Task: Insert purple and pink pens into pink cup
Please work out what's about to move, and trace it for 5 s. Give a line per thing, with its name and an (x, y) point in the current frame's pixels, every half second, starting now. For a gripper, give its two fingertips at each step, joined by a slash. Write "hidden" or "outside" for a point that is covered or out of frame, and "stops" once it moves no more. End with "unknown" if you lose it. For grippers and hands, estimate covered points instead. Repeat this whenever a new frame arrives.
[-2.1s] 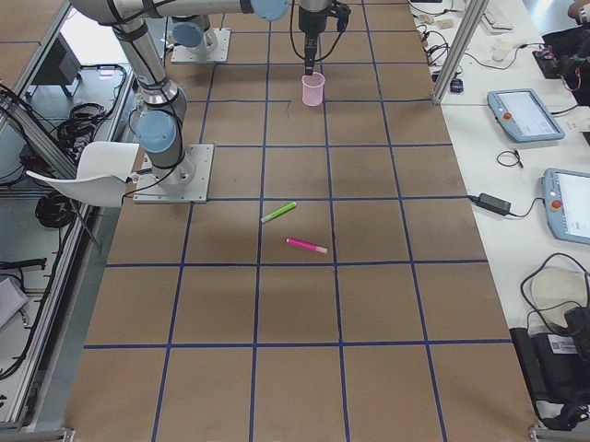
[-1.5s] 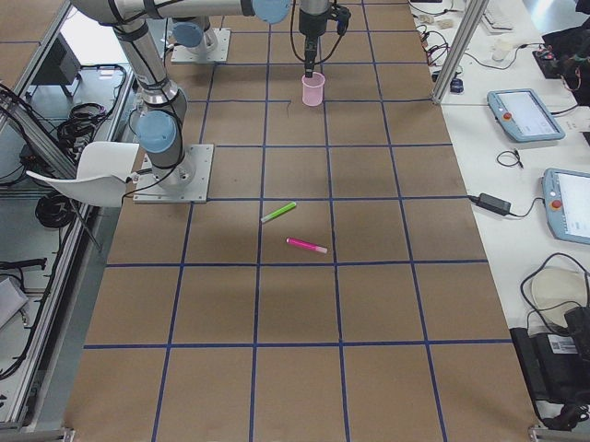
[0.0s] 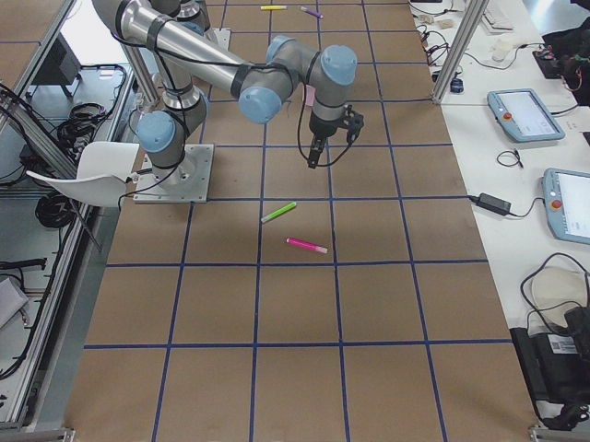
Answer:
pink pen: (306, 245) (306, 245) (306, 245) (306, 245) (306, 245) (306, 245) (307, 244) (310, 242) (312, 240) (321, 217) (327, 154)
robot's left gripper: outside outside outside outside/(312, 1) (326, 3)/(316, 11) (326, 11)/(314, 17) (325, 15)/(314, 20) (324, 16)/(314, 20) (321, 18)/(316, 21) (320, 18)/(318, 20) (323, 14)/(321, 15)
robot's right gripper: (320, 139)/(313, 160) (315, 194)/(305, 216) (314, 224)/(301, 245) (309, 226)/(295, 246) (305, 230)/(293, 247) (303, 232)/(293, 246) (302, 233)/(293, 246) (300, 235)/(294, 244) (299, 238)/(296, 242) (309, 219)/(307, 222) (318, 148)/(315, 152)

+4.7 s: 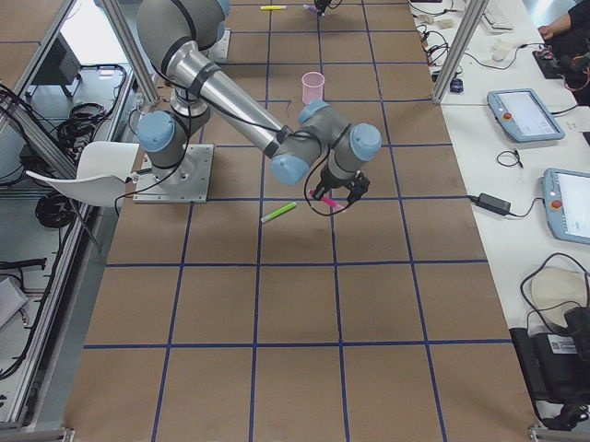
pink pen: (327, 201) (326, 128) (315, 76) hidden hidden hidden hidden (313, 87) stops
robot's left gripper: (321, 17)/(319, 18) (324, 13)/(322, 14) (325, 9)/(323, 10) (325, 9)/(323, 11) (326, 11)/(324, 12) (328, 13)/(326, 14) (328, 13)/(326, 14) (328, 13)/(326, 14) (336, 19)/(334, 20) (344, 29)/(342, 30) (348, 40)/(346, 41)
robot's right gripper: (316, 199)/(313, 202) (316, 121)/(314, 125) (304, 68)/(303, 72) (299, 49)/(297, 53) (298, 51)/(296, 54) (297, 57)/(295, 60) (298, 58)/(293, 63) (316, 54)/(299, 68) (324, 73)/(310, 88) (329, 86)/(317, 101) (331, 75)/(322, 89)

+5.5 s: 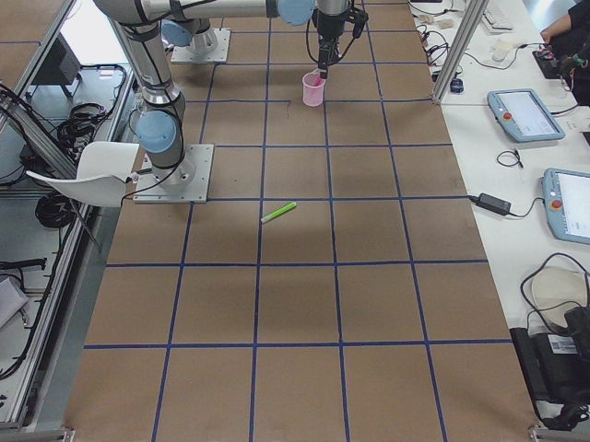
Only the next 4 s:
robot's left gripper: (339, 58)/(338, 60) (335, 65)/(333, 67) (330, 71)/(328, 73) (328, 73)/(325, 75) (333, 61)/(327, 68) (335, 26)/(330, 34) outside outside outside
robot's right gripper: (331, 63)/(324, 79) (326, 60)/(320, 76) (324, 58)/(318, 75) (321, 52)/(319, 70) (321, 51)/(320, 70) (320, 52)/(320, 71) stops

